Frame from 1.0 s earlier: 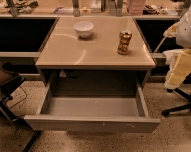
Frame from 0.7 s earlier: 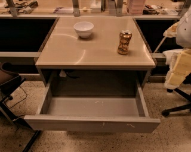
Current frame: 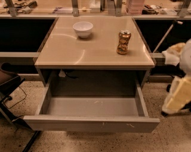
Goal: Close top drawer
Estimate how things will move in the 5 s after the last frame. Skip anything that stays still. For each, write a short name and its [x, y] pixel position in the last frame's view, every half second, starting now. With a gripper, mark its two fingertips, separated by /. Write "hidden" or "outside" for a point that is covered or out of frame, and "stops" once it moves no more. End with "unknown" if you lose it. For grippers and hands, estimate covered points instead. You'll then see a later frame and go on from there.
gray drawer: [92, 101] [92, 101] [92, 101] [92, 101] [92, 101] [92, 101] [92, 100] [92, 97] [93, 95] [93, 91] [93, 90]
robot gripper with yellow fingers: [167, 50]/[164, 111] [164, 71]/[153, 136] [157, 91]/[144, 151] [152, 96]/[142, 151] [132, 109]/[127, 151] [110, 133]/[103, 151] [106, 135]/[96, 151] [111, 127]/[98, 150] [117, 119]/[100, 148] [112, 106]/[94, 133] [111, 102]/[92, 128]

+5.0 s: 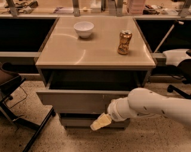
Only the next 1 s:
gray drawer: [93, 90] [93, 88] [93, 84]
robot gripper with yellow fingers: [111, 102]/[92, 128] [109, 96]/[92, 121] [105, 88]/[90, 112]

